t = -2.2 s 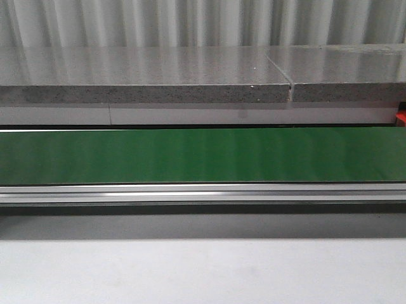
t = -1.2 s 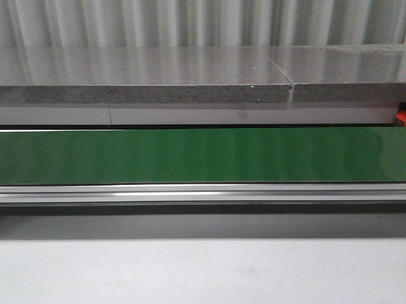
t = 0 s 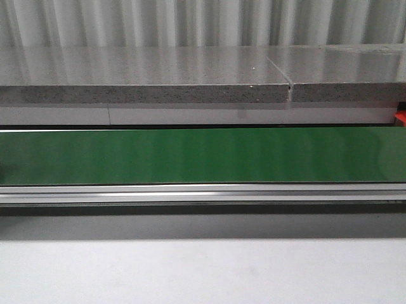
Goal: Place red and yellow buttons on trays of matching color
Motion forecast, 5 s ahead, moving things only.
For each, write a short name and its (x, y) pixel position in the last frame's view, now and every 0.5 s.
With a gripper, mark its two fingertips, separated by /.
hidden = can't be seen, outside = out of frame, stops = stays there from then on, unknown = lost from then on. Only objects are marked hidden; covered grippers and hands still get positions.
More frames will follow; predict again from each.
yellow mushroom push button: hidden (6, 147) (21, 141) (44, 140) (68, 140) (92, 140) (115, 140) (138, 140) (162, 139) (187, 139) (211, 139)
red mushroom push button: hidden hidden hidden hidden hidden hidden hidden hidden hidden (1, 150) (8, 138)

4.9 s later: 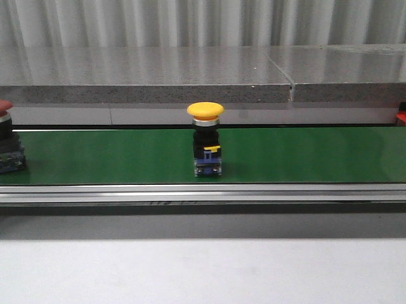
yellow mushroom push button: (207, 139) (229, 139) (251, 139) (275, 138) (289, 116) (301, 98) hidden hidden hidden hidden hidden
red mushroom push button: (5, 138) (22, 137) (42, 137) (65, 136) (87, 136) (109, 135) (131, 135) (154, 135) (175, 135) (197, 135) (219, 135)
robot's right gripper: outside (374, 6)/outside (295, 22)/(339, 31) (260, 103)/(299, 102) (273, 126)/(294, 123) (288, 75)/(311, 75) (404, 67)/outside outside stops

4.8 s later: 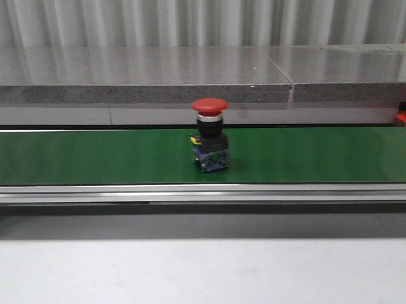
red mushroom push button: (210, 135) (232, 134) (254, 134) (277, 134) (300, 134) (324, 134) (345, 133) (359, 118) (363, 98) hidden hidden
robot's right gripper: outside outside outside outside outside (395, 113)/outside (330, 112)/(369, 109) (336, 112)/(359, 110) (383, 57)/outside outside outside

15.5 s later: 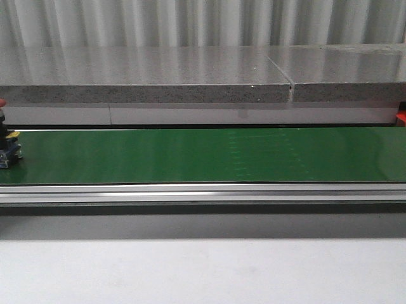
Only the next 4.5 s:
red mushroom push button: (3, 136) (22, 134) (41, 133) (59, 132) (78, 132) (99, 132) (121, 132) (143, 132) (165, 131) (181, 131)

